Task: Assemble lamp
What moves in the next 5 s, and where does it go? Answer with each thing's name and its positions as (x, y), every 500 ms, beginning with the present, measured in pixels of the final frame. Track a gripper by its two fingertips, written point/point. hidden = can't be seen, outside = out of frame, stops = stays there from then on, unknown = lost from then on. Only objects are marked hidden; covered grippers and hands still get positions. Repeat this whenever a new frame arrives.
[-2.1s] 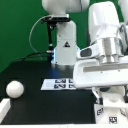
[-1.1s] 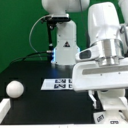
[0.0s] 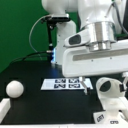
gripper: (92, 94)/(120, 91) (81, 93)/(108, 91) (65, 83)/(91, 81) (58, 86)/(84, 84) (27, 78)/(50, 76) (27, 81)/(49, 77) (16, 78)/(37, 75) (8, 78)/(29, 74) (9, 79)/(30, 76) (4, 81)/(26, 79) (5, 81)/(26, 79)

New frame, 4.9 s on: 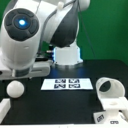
white light bulb: (15, 89) (15, 89) (15, 89) (16, 89) (18, 89) (18, 88) (20, 87) (21, 85) (25, 73) (30, 70) (53, 59)
gripper: (5, 81)/(26, 79) (6, 84)/(26, 83) (3, 86)/(23, 85) (7, 91)/(27, 90) (9, 93)/(28, 91) (11, 92)/(27, 91) (17, 87)/(34, 87) (12, 92)/(30, 91) (25, 62)/(45, 62) (14, 71)/(35, 72) (54, 47)/(77, 46)

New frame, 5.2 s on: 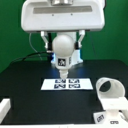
white light bulb: (63, 53) (71, 56) (89, 62) (104, 70) (112, 78) (114, 82) (115, 86) (115, 86) (115, 86) (114, 85) (116, 86)
gripper: (52, 49)/(75, 49) (67, 52)/(91, 52) (85, 58)/(110, 57) (96, 69)/(120, 68) (103, 72)/(127, 71) (104, 78)/(127, 77) (106, 81)/outside (103, 81)/outside (101, 75)/outside (101, 80)/outside (105, 83)/outside

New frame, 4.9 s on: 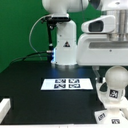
gripper: (104, 82)/outside (103, 82)/outside (106, 81)/outside (104, 80)/(127, 83) (107, 78)/(123, 84) (111, 79)/(119, 85) (105, 79)/(127, 85) (102, 81)/outside (102, 84)/outside (105, 83)/outside (110, 81)/(125, 87)

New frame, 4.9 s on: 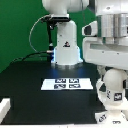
gripper: (108, 81)/(126, 86) (114, 81)/(122, 87) (105, 80)/(127, 85) (104, 81)/outside (102, 84)/outside (104, 83)/(126, 82) (103, 81)/(126, 84) (108, 80)/(120, 86) (108, 80)/(120, 87) (102, 81)/outside (99, 83)/(127, 82)

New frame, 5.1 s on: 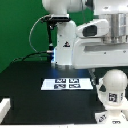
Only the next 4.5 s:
gripper: (100, 83)/(127, 81) (102, 85)/(125, 81) (103, 87)/(122, 83) (102, 85)/(126, 85) (104, 83)/(124, 87) (108, 82)/(119, 88) (110, 81)/(117, 89) (104, 81)/(122, 88) (103, 82)/outside (103, 83)/outside

